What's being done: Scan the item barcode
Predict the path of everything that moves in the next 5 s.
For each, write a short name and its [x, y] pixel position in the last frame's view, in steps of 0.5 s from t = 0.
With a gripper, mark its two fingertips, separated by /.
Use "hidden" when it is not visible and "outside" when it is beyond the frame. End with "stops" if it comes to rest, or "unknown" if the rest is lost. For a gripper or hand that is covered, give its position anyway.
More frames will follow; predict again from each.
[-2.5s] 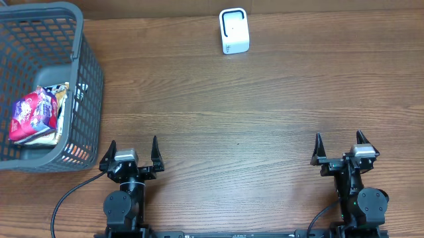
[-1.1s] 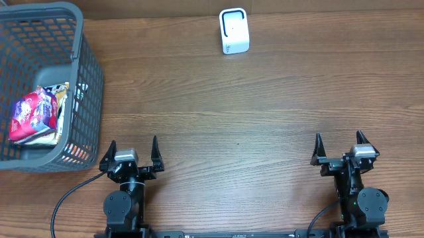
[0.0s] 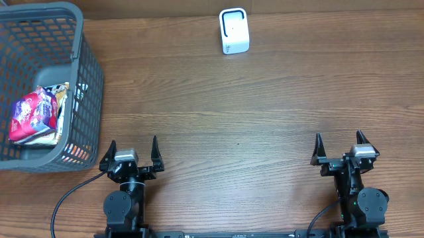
pink and purple pack: [33, 116] [33, 116] [33, 116] [33, 116] [33, 116] [33, 116] [33, 116] [39, 114] [17, 69] [74, 22] [202, 67]
robot's left gripper: [116, 142]/[151, 137] [152, 131]/[178, 151] [116, 95]/[163, 113] outside/[17, 4] outside [10, 117]/[47, 99] [23, 128]/[57, 112] [47, 124]/[47, 124] [22, 79]/[22, 79] [74, 22]/[75, 22] [200, 76]/[201, 77]

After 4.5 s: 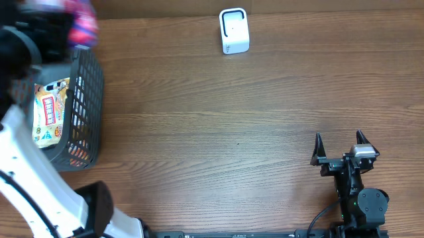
pink and purple pack: [74, 22] [202, 67] [244, 124] stops
robot's left gripper: [74, 22]/[75, 22] [200, 76]/[201, 77] [218, 110]/[250, 112] [187, 53]/[218, 47] [109, 45]/[152, 41] outside outside/[3, 82] [12, 113]/[42, 90] [32, 120]/[58, 103] [39, 121]/[65, 107] [51, 122]/[67, 114]

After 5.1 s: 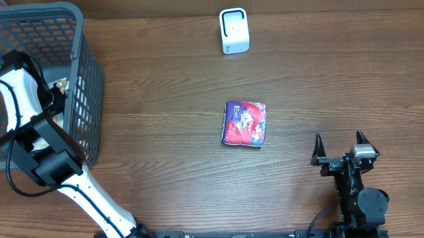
yellow pouch with red label: [50, 113] [45, 116] [54, 108] [54, 108] [54, 108] [53, 108] [51, 111] [55, 96] [70, 52] [107, 55] [159, 88]
robot's left gripper: [50, 122]/[64, 115] [53, 121]/[53, 121] [1, 64]/[1, 64] outside/[23, 57] [29, 100]/[56, 79] [42, 113]/[69, 99] [52, 124]/[57, 121] [50, 113]/[50, 113] [23, 43]/[24, 43] [172, 60]/[172, 60] [214, 110]/[218, 109]

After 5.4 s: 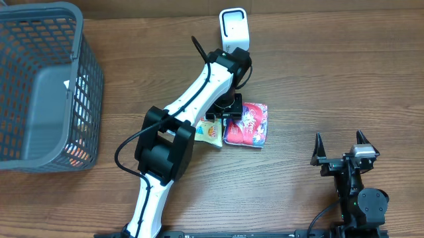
pink and purple pack: [246, 124] [254, 122] [258, 120] stops
yellow pouch with red label: [201, 115] [207, 113] [211, 112] stops
white tube with gold cap: [76, 108] [76, 108] [76, 108] [76, 108] [77, 107] [79, 106] [79, 106] [73, 106] [69, 91] [95, 28] [203, 53]
robot's left gripper: [216, 120]/[233, 120] [241, 96]/[256, 94] [109, 27]/[136, 11] outside/[17, 50] [34, 108]/[57, 84] [69, 118]/[91, 99] [76, 115]/[85, 108] [79, 119]/[80, 118] [44, 82]/[44, 82] [68, 14]/[68, 14] [222, 59]/[222, 59]

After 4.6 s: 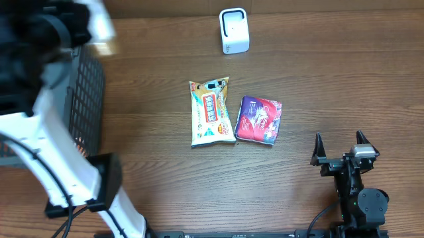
yellow pouch with red label: [211, 112] [211, 112] [206, 113] [197, 116] stops
white tube with gold cap: [98, 20] [212, 62] [238, 100] [230, 112] stops
small orange packet: [75, 150] [75, 150] [75, 150] [75, 150] [75, 150] [75, 150] [75, 150] [69, 144] [52, 126] [34, 107] [47, 83]
robot's left gripper: [97, 11]/[97, 11] [227, 69]/[228, 69] [236, 101]/[236, 101] [220, 99]/[237, 102] [155, 30]/[189, 24] outside/[17, 43] [34, 124]/[62, 99] [51, 148]/[76, 129] [73, 159]/[85, 149] [67, 144]/[68, 144] [6, 71]/[7, 71]

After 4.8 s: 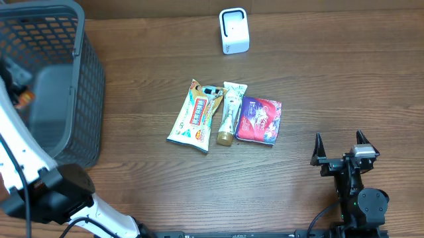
small orange packet: [23, 95] [95, 59] [151, 76] [204, 106] [217, 115] [217, 116] [217, 118] [217, 122] stops
robot's left gripper: [13, 92]/[13, 91] [87, 49]/[88, 49] [198, 93]/[198, 93] [215, 110]/[216, 110] [211, 106]/[222, 105] [209, 89]/[220, 88] [212, 108]/[212, 108] [213, 114]/[213, 114] [169, 71]/[185, 68] [37, 84]/[74, 54] [9, 107]/[40, 71]
robot's right gripper: [318, 134]/[356, 131] [318, 134]/[356, 131] [318, 134]/[356, 131] [318, 134]/[356, 131] [318, 134]/[356, 131] [318, 134]/[356, 131] [318, 134]/[356, 131] [318, 134]/[356, 131] [318, 134]/[356, 131] [318, 134]/[356, 131] [305, 138]/[340, 125]

